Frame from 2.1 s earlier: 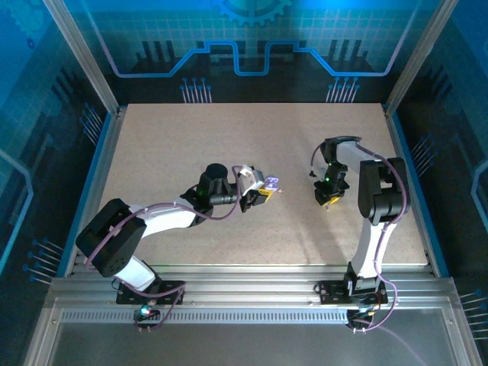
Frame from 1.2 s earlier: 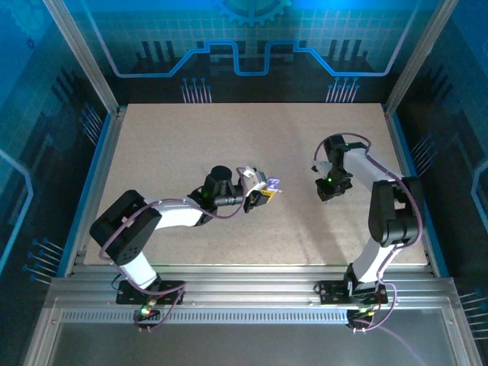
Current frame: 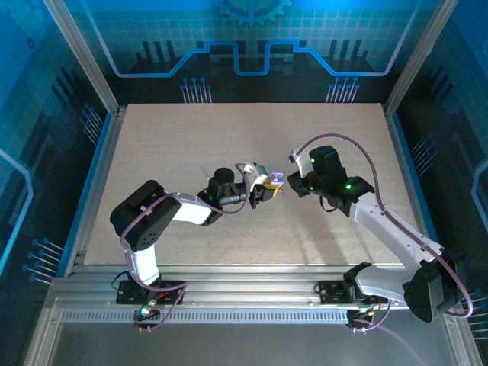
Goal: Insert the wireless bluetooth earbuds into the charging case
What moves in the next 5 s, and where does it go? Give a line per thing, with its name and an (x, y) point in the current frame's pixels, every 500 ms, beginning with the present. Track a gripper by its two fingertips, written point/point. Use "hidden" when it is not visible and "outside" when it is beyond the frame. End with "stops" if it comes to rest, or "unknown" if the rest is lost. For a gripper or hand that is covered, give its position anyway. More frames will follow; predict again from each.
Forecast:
robot's right gripper: (291, 177)/(295, 175) (285, 176)/(289, 173) (285, 171)/(289, 169) (282, 168)/(285, 166) (280, 168)/(283, 166) (277, 168)/(282, 165) (274, 170)/(280, 166) (278, 167)/(288, 161) (276, 176)/(286, 174) (276, 179)/(286, 179) (279, 176)/(289, 178)

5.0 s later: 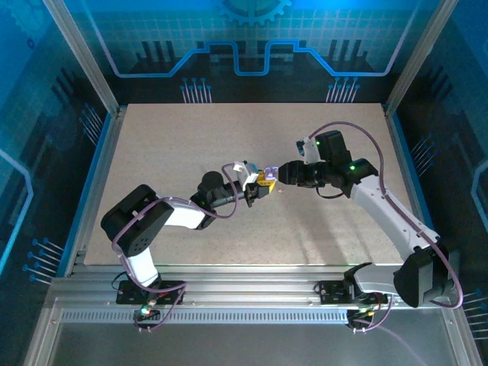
purple charging case: (271, 174) (270, 174) (269, 174) (270, 174) (270, 175) (271, 176) (270, 178) (268, 180) (268, 181) stops
robot's left gripper: (272, 177)/(274, 181) (272, 177)/(274, 181) (271, 177)/(274, 181) (271, 177)/(273, 181) (271, 176)/(273, 180) (272, 178)/(274, 183) (271, 183)/(272, 188) stops
robot's right gripper: (278, 176)/(289, 178) (277, 172)/(287, 173) (274, 174)/(285, 175) (276, 175)/(287, 176) (279, 173)/(289, 173) (288, 172)/(298, 165) (288, 191)/(294, 172) (278, 201)/(280, 180) (272, 199)/(272, 179) (281, 200)/(281, 181) (276, 194)/(276, 180)

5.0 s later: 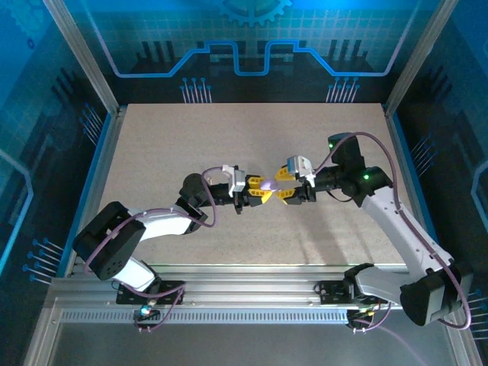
purple charging case: (268, 185) (268, 185) (276, 180) (284, 175) (302, 170) (310, 174) (313, 178) (315, 180) stops
robot's left gripper: (270, 186)/(271, 191) (270, 186)/(271, 191) (270, 185)/(271, 193) (263, 175)/(268, 191) (254, 173)/(263, 186) (255, 174)/(265, 185) (257, 172)/(266, 183) (257, 173)/(266, 183) (257, 173)/(267, 184) (259, 172)/(268, 181) (259, 167)/(269, 174)
robot's right gripper: (276, 194)/(275, 180) (274, 191)/(273, 180) (274, 187)/(273, 183) (287, 176)/(287, 172) (306, 171)/(308, 168) (313, 172)/(315, 170) (315, 176)/(317, 175) (315, 179)/(318, 177) (319, 178)/(323, 177) (319, 176)/(325, 174) (319, 163)/(328, 162)

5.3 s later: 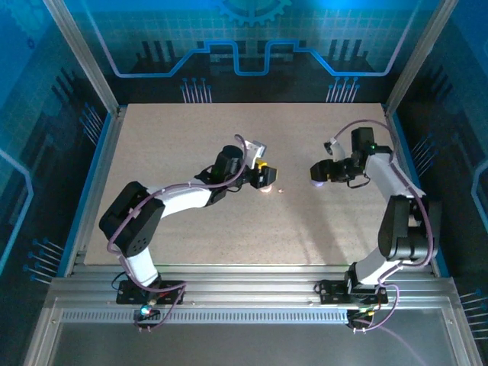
pink charging case: (265, 187) (265, 187) (265, 187) (265, 187) (265, 187) (265, 187) (258, 186) hidden (258, 204) stops
robot's left gripper: (266, 165)/(276, 171) (258, 170)/(272, 173) (256, 177)/(271, 181) (256, 182)/(271, 186) (256, 185)/(271, 190) (259, 187)/(269, 190) (252, 185)/(262, 189) (245, 196)/(255, 203) (253, 199)/(259, 209) stops
robot's right gripper: (310, 176)/(321, 176) (310, 177)/(322, 180) (309, 181)/(321, 185) (308, 183)/(319, 187) (309, 182)/(320, 186) (310, 183)/(321, 187) (309, 183)/(319, 186) (303, 184)/(310, 187) (288, 190)/(293, 194) (272, 198)/(278, 200) (263, 197)/(269, 199)

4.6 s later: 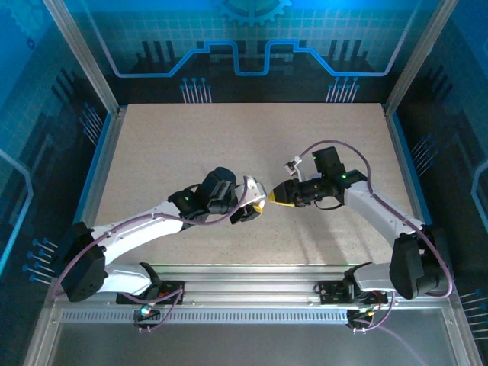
pink charging case: (258, 204) (259, 203) (260, 203) (260, 203) (261, 196) (263, 202) (259, 209) (254, 213) stops
robot's left gripper: (255, 197)/(260, 209) (255, 197)/(260, 209) (256, 197)/(261, 209) (255, 195)/(261, 211) (248, 193)/(255, 213) (247, 200)/(250, 216) (248, 205)/(249, 220) (249, 212)/(249, 223) (251, 211)/(250, 223) (251, 213)/(251, 219) (252, 213)/(253, 218)
robot's right gripper: (270, 199)/(276, 201) (262, 198)/(268, 200) (260, 201)/(264, 202) (261, 201)/(263, 201) (266, 194)/(267, 192) (270, 201)/(270, 198) (263, 212)/(262, 210) (260, 214)/(259, 211) (258, 213)/(257, 211) (258, 216)/(256, 208) (265, 216)/(265, 197)

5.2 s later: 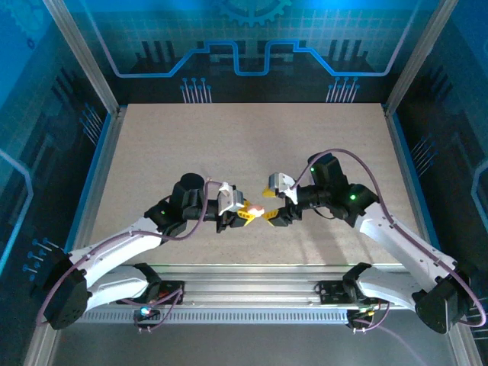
pink charging case: (255, 210) (255, 208) (255, 205) (254, 207) (227, 188) (187, 174) (175, 173) (173, 174) (173, 174) (175, 176) (177, 178)
robot's left gripper: (254, 211)/(254, 216) (254, 209)/(254, 214) (253, 208)/(254, 213) (251, 210)/(252, 215) (230, 194)/(232, 197) (184, 175)/(187, 177) (176, 179)/(180, 180) (174, 179)/(179, 179) (175, 180)/(179, 181) (175, 180)/(179, 181) (184, 185)/(187, 185)
robot's right gripper: (263, 215)/(264, 196) (259, 214)/(260, 196) (261, 207)/(263, 189) (263, 193)/(268, 177) (257, 173)/(267, 161) (226, 168)/(239, 163) (205, 175)/(216, 171) (205, 178)/(214, 175) (207, 179)/(212, 176) (215, 186)/(219, 184) (231, 189)/(235, 188)

